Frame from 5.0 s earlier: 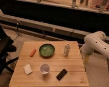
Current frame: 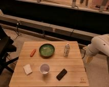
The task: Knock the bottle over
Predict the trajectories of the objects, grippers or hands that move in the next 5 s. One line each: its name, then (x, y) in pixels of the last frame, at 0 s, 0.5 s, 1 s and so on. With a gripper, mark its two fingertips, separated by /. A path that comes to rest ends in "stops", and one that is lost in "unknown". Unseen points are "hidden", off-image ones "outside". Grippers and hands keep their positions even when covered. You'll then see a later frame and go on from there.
robot's right gripper: (87, 62)/(84, 50) (87, 62)/(85, 50) (87, 62)/(85, 49) (87, 61)/(85, 49) (87, 60)/(86, 49) (87, 60)/(86, 49) (87, 59)/(86, 48) (87, 59)/(86, 48) (88, 58)/(87, 47) (88, 58)/(87, 46) (88, 58)/(87, 46)

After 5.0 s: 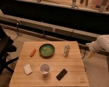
robot's right gripper: (88, 58)/(87, 46) (88, 57)/(87, 45) (88, 57)/(87, 45) (88, 56)/(87, 45) (86, 52)/(86, 48) (82, 49)/(82, 49) (81, 49)/(81, 48) (79, 48)/(79, 48) (78, 49)/(78, 48) (76, 48)/(76, 48) (73, 49)/(73, 48)

